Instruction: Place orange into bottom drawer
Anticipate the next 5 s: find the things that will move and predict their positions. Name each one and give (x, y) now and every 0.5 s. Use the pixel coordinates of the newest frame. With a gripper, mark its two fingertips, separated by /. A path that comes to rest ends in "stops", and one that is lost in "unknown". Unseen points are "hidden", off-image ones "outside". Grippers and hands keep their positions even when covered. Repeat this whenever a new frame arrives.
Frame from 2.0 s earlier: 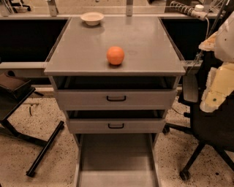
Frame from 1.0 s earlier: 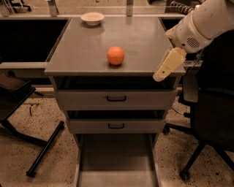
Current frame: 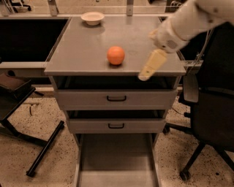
orange: (116, 56) (116, 56) (116, 56) (116, 56) (116, 56) (115, 56) (115, 57) (120, 61) (120, 64) (115, 90) (110, 117)
gripper: (142, 78)/(150, 35) (132, 76)/(137, 38) (122, 74)/(125, 40) (113, 73)/(114, 41) (111, 72)/(113, 41) (109, 68)/(110, 48) (109, 66)/(109, 51) (113, 69)/(113, 54) (111, 72)/(113, 55) (105, 98)/(108, 82) (99, 123)/(103, 110)

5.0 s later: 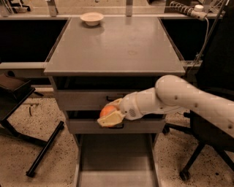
orange: (110, 117) (103, 117) (101, 131) (100, 160) (100, 175) (100, 165) (103, 153) (104, 158) (106, 163) stops
gripper: (99, 123)/(103, 110) (93, 124)/(97, 110) (90, 138)/(95, 124) (90, 167)/(95, 153) (90, 182)/(95, 167) (91, 170)/(99, 156) (94, 155)/(104, 145) (96, 159)/(104, 152) (98, 163)/(102, 159) (99, 163)/(102, 160) (99, 163)/(102, 161)

